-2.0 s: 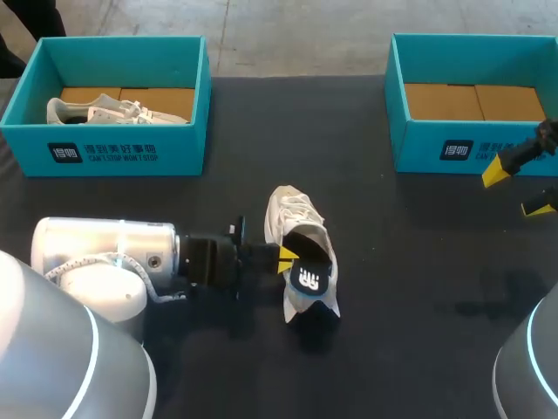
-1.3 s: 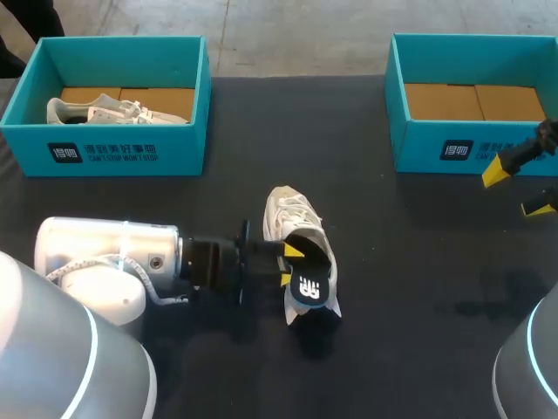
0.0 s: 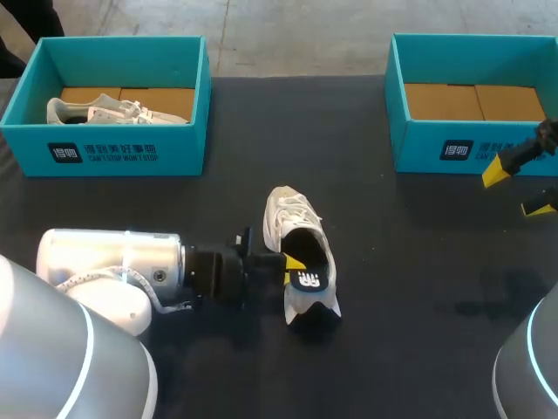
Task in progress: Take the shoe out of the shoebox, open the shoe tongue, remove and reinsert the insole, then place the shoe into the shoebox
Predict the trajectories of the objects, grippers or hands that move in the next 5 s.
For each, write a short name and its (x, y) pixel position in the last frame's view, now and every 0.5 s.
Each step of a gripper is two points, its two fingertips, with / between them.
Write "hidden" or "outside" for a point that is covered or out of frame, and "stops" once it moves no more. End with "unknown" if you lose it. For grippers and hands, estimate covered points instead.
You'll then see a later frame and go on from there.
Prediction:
robot's left gripper: (303, 269)/(303, 271) (308, 261)/(307, 263) (314, 253)/(311, 273) (311, 267)/(311, 271) (305, 265)/(305, 268) (310, 262)/(309, 264) (314, 255)/(312, 270) (307, 265)/(306, 267) (304, 259)/(304, 261) (312, 258)/(309, 271) (305, 268)/(305, 270)

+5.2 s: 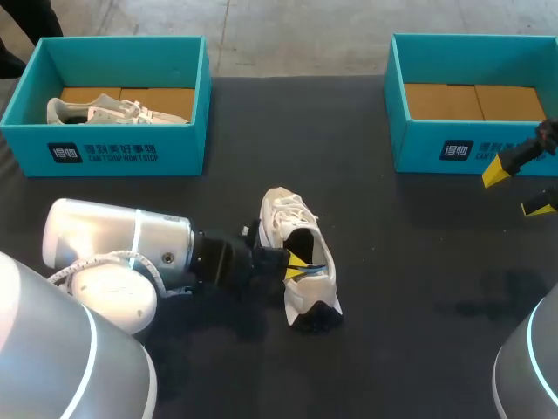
robot's left gripper: (304, 266)/(303, 268) (313, 254)/(309, 273) (302, 249)/(296, 269) (288, 236)/(280, 251) (273, 238)/(272, 238) (262, 231)/(262, 231) (271, 230)/(270, 231) (291, 243)/(290, 243) (292, 254)/(292, 254) (298, 265)/(297, 265) (302, 271)/(302, 271)

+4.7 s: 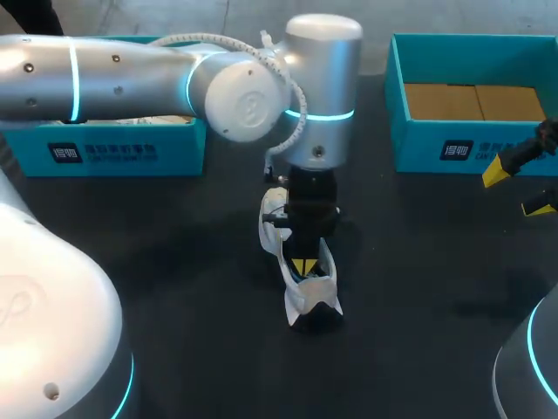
robot's left gripper: (302, 270)/(301, 270) (300, 272)/(300, 272) (296, 278)/(296, 278) (296, 290)/(296, 290) (302, 298)/(302, 298) (299, 279)/(299, 279) (295, 291)/(295, 291) (301, 295)/(300, 295) (302, 294)/(301, 294) (305, 280)/(304, 280) (309, 271)/(297, 273)

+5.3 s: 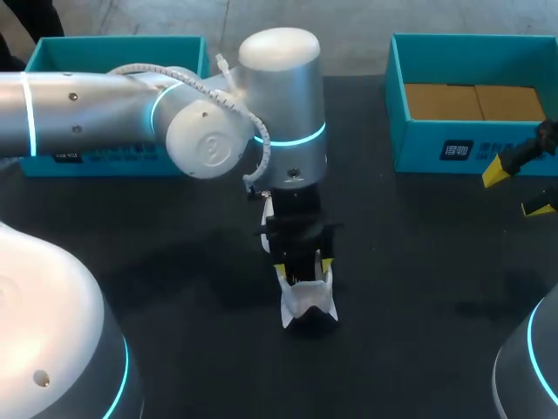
robot's left gripper: (319, 268)/(287, 272) (316, 266)/(284, 270) (322, 258)/(285, 263) (325, 260)/(283, 264) (320, 257)/(282, 261) (322, 242)/(282, 248) (316, 227)/(279, 234) (304, 224)/(292, 227) (302, 242)/(294, 244) (318, 246)/(305, 249) (317, 230)/(271, 242)

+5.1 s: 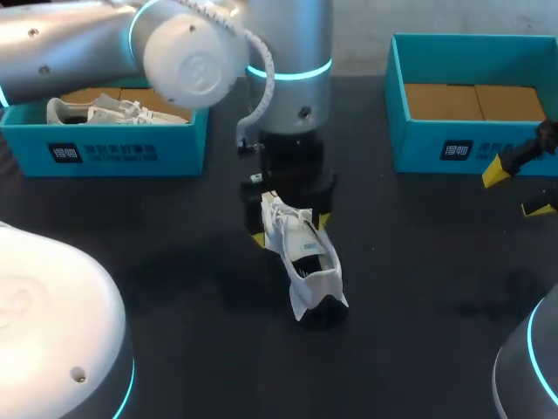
white sneaker: (302, 255) (302, 255) (302, 255) (302, 255) (302, 255) (302, 255) (302, 255) (302, 255) (302, 255) (301, 252) (295, 230)
robot's left gripper: (316, 227)/(267, 241) (313, 222)/(264, 238) (314, 244)/(283, 275) (313, 246)/(308, 284) (304, 256)/(317, 291) (319, 264)/(332, 299) (319, 280)/(334, 317) (319, 294)/(330, 325) (318, 301)/(325, 322) (319, 305)/(323, 316) (316, 293)/(319, 302)

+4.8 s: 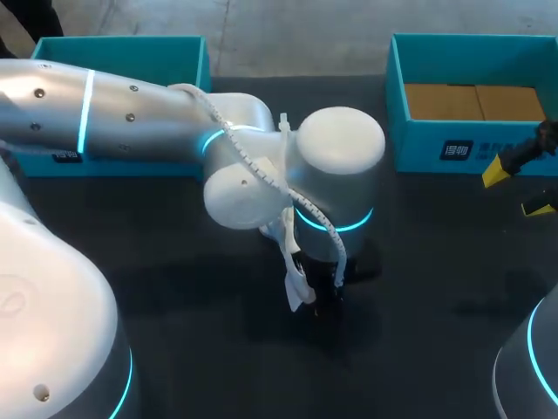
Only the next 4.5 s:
white sneaker: (300, 244) (287, 208) (254, 154) (221, 108) (203, 83) (162, 48) (125, 28) (87, 9) (77, 5) (68, 2)
robot's left gripper: (319, 302)/(322, 312) (304, 269)/(306, 277) (267, 215)/(268, 224) (219, 156)/(219, 164) (211, 150)/(211, 158) (142, 93)/(140, 100) (81, 69)/(78, 76) (57, 51)/(53, 57) (54, 45)/(51, 51) (41, 35)/(39, 40)

